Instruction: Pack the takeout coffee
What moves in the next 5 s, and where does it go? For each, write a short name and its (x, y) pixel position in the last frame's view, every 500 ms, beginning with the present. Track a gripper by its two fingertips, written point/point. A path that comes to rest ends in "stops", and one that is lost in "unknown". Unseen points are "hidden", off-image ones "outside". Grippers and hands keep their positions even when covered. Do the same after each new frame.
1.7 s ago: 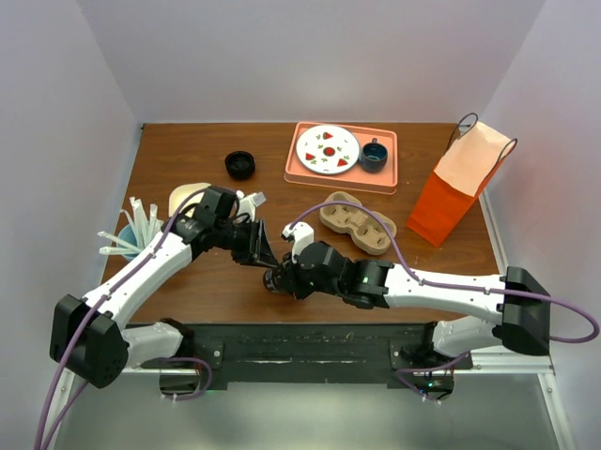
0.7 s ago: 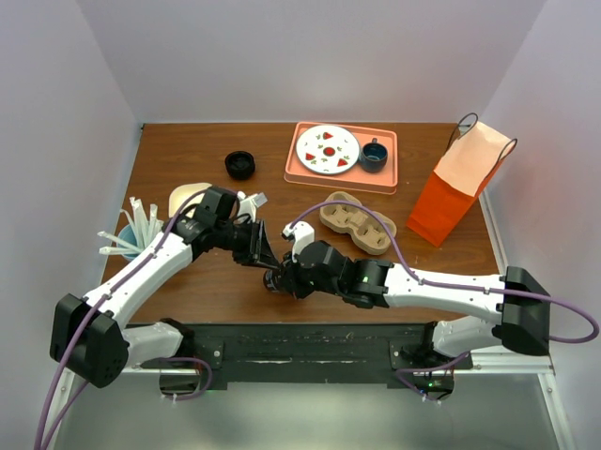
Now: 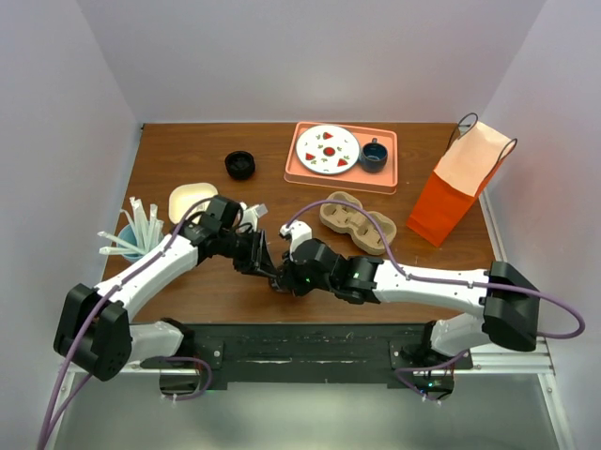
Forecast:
dark translucent cup: (283, 275) (284, 273) (285, 272) (285, 271) (286, 270) (288, 268) (289, 265) stops
dark translucent cup: (282, 278) (283, 276) (285, 274) (285, 274) (285, 273) (287, 270) (289, 267) stops
robot's left gripper: (273, 275)/(277, 274) (271, 274)/(275, 273) (280, 258)/(283, 258) (281, 262)/(283, 262) (281, 264)/(283, 263) (282, 263)/(284, 263) (283, 262)/(285, 261) (280, 270)/(282, 270) (277, 256)/(280, 256) (281, 258)/(283, 258) (282, 258)/(284, 257)
robot's right gripper: (283, 281)/(283, 281) (282, 276)/(282, 276) (286, 279)/(286, 278) (286, 278)/(286, 278) (287, 277)/(287, 277) (287, 276)/(287, 276) (289, 273)/(289, 273) (289, 265)/(289, 265) stops

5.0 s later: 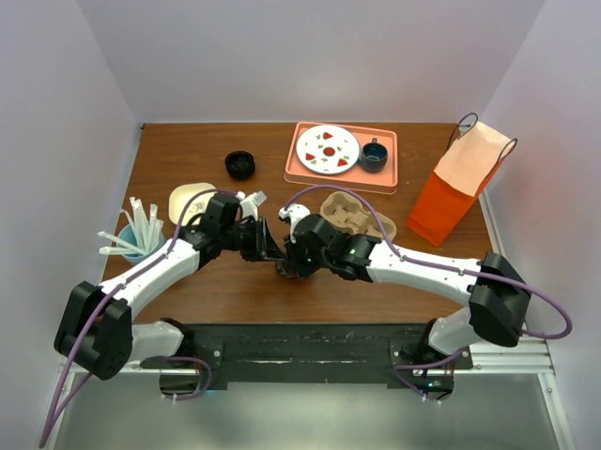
dark translucent cup: (289, 262) (290, 261) (291, 258) (290, 254) (286, 247) (280, 241) (274, 237) (269, 235) (269, 235) (275, 226) (286, 206)
dark translucent cup: (289, 264) (290, 263) (291, 260) (291, 256) (286, 249) (280, 244) (274, 240) (270, 239) (270, 239) (296, 240) (320, 248)
robot's left gripper: (282, 257)/(284, 257) (283, 257)/(286, 256) (285, 257)/(287, 257) (282, 261)/(285, 261) (278, 250)/(282, 250) (263, 238)/(270, 237) (236, 233)/(246, 230) (235, 233)/(245, 230) (245, 226)/(256, 223) (253, 229)/(254, 229) (276, 184)/(276, 184)
robot's right gripper: (288, 267)/(288, 267) (289, 266)/(289, 266) (291, 266)/(291, 266) (289, 260)/(289, 260) (291, 252)/(291, 252) (289, 246)/(289, 246) (280, 241)/(280, 241) (274, 234)/(274, 234) (275, 225)/(275, 225) (307, 232)/(307, 232) (320, 249)/(320, 249)

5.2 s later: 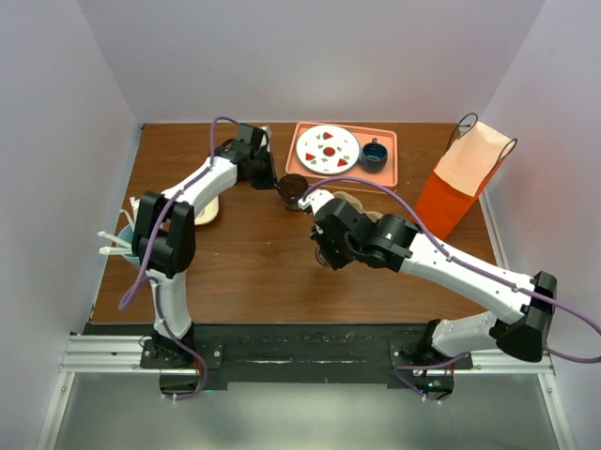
dark translucent cup: (327, 254) (325, 256) (311, 259) (306, 262) stops
black cup lid: hidden hidden (239, 163) (239, 163) (239, 163) (239, 163) (239, 163) (239, 163) (240, 163) (243, 161) (246, 149)
robot's left gripper: (279, 186)/(279, 186) (270, 178)/(293, 173) (203, 155)/(235, 144) (195, 176)/(227, 165) (199, 175)/(231, 165) (217, 154)/(242, 150) (219, 158)/(232, 153) (223, 165)/(232, 161) (226, 167)/(231, 165) (229, 166)/(231, 165) (233, 154)/(234, 154)
robot's right gripper: (328, 254)/(328, 254) (326, 257)/(326, 257) (295, 265)/(295, 265) (291, 271)/(293, 269) (281, 264)/(288, 259) (292, 246)/(303, 239) (326, 229)/(338, 223) (315, 227)/(327, 221) (315, 222)/(326, 216) (312, 223)/(323, 216) (310, 224)/(320, 217)

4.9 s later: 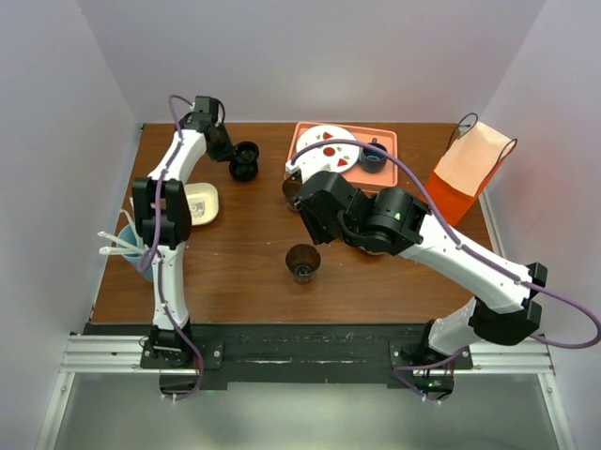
black cup lid: (245, 153) (254, 127) (266, 129) (262, 137) (253, 147) (254, 172) (253, 179) (252, 183) (251, 184) (249, 188) (266, 182)
robot's left gripper: (231, 158)/(233, 157) (243, 128)/(245, 127) (261, 132)/(262, 131) (263, 135)/(262, 135) (259, 147)/(258, 147) (258, 174)/(257, 174) (260, 187)/(260, 187) (260, 186)/(259, 185) (259, 188)/(258, 187) (259, 192)/(257, 190) (261, 181)/(258, 171)
robot's right gripper: (310, 224)/(321, 217) (304, 223)/(314, 216) (298, 182)/(311, 178) (288, 158)/(297, 158) (283, 158)/(294, 149) (271, 183)/(278, 166) (265, 178)/(270, 162) (262, 176)/(266, 164) (261, 175)/(264, 166) (257, 173)/(258, 172) (275, 169)/(275, 169)

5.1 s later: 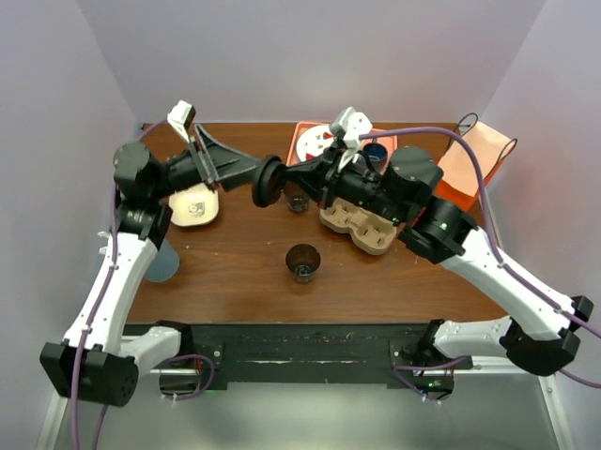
black cup lid: (269, 181) (303, 206) (309, 248) (303, 253) (303, 255) stops
robot's left gripper: (259, 171)/(259, 161) (224, 148)/(244, 136) (236, 214)/(259, 208) (234, 218)/(257, 214) (233, 218)/(256, 214) (233, 217)/(256, 214) (233, 217)/(255, 213) (233, 217)/(255, 214) (249, 233)/(268, 232) (263, 250)/(278, 250) (270, 252)/(281, 251)
robot's right gripper: (284, 169)/(284, 169) (321, 207)/(321, 207) (321, 239)/(321, 239) (315, 244)/(315, 244) (315, 246)/(315, 246) (316, 248)/(317, 248) (314, 250)/(315, 250) (312, 252)/(318, 249) (309, 249)/(333, 240) (308, 249)/(328, 244) (304, 252)/(323, 247)

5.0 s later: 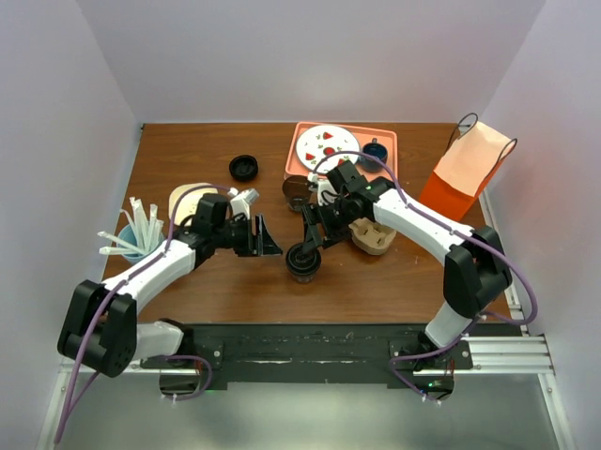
dark translucent cup: (302, 263) (303, 264) (304, 266) (300, 266) (298, 266) (297, 266) (297, 266) (297, 266) (295, 267) (291, 269) (289, 269)
black cup lid: (303, 258) (304, 259) (304, 260) (300, 261) (298, 262) (297, 262) (296, 262) (296, 262) (295, 263) (291, 264) (288, 264)
robot's left gripper: (270, 252)/(281, 251) (276, 252)/(286, 252) (280, 260)/(288, 259) (273, 249)/(286, 248) (278, 256)/(294, 256) (281, 263)/(295, 264) (282, 260)/(296, 262) (280, 257)/(292, 259) (280, 257)/(291, 259) (277, 249)/(292, 252) (262, 246)/(276, 247)
robot's right gripper: (304, 252)/(323, 247) (304, 254)/(321, 250) (305, 261)/(317, 258) (304, 261)/(313, 260) (303, 261)/(312, 260) (302, 260)/(312, 259) (304, 259)/(313, 259) (301, 261)/(312, 260) (299, 257)/(311, 257) (293, 261)/(305, 261) (289, 262)/(302, 261)

